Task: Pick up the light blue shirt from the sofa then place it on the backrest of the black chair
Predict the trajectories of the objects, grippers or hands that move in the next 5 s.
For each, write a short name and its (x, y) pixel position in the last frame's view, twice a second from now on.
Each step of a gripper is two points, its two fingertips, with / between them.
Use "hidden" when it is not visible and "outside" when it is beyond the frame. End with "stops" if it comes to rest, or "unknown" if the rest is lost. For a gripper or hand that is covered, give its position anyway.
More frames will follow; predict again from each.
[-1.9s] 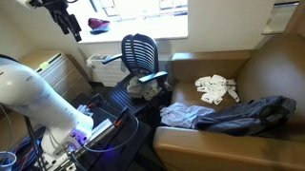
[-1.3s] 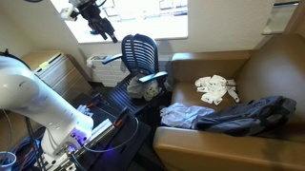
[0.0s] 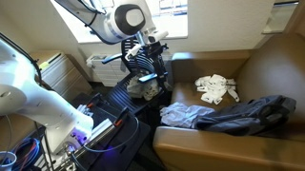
light blue shirt: (186, 116) (186, 116) (186, 116) (186, 116) (186, 116) (186, 116) (186, 117) (186, 113) (189, 106) (197, 89) (192, 97)
dark gray backpack: (248, 118) (248, 118) (248, 118) (248, 118) (248, 118) (248, 117) (248, 117) (248, 120) (246, 122) (235, 121) (234, 121)
gripper: (165, 80)/(164, 73) (169, 80)/(165, 74) (177, 103)/(170, 98) (183, 105)/(178, 99) (184, 110)/(184, 102) (183, 126)/(183, 118) (187, 120)/(189, 113) (188, 118)/(189, 116) (195, 99)/(195, 97) (199, 80)/(199, 78) (193, 91)/(193, 89)

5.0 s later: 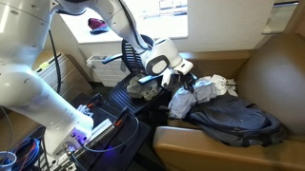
light blue shirt: (192, 97) (190, 67) (192, 59) (178, 45) (153, 25) (157, 31) (161, 23) (155, 23) (149, 51) (151, 49) (150, 47)
gripper: (193, 91)/(193, 89) (185, 56)/(185, 54) (185, 52)/(185, 50) (181, 19)/(181, 17) (147, 12)/(146, 10) (155, 20)/(155, 19) outside outside (144, 38)/(143, 37) (143, 30)/(142, 29) (153, 11)/(152, 9)

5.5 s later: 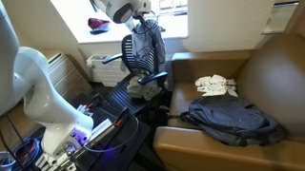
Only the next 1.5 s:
gripper: (144, 25)/(143, 23) (145, 29)/(141, 25) (159, 31)/(150, 25) (166, 26)/(156, 23)

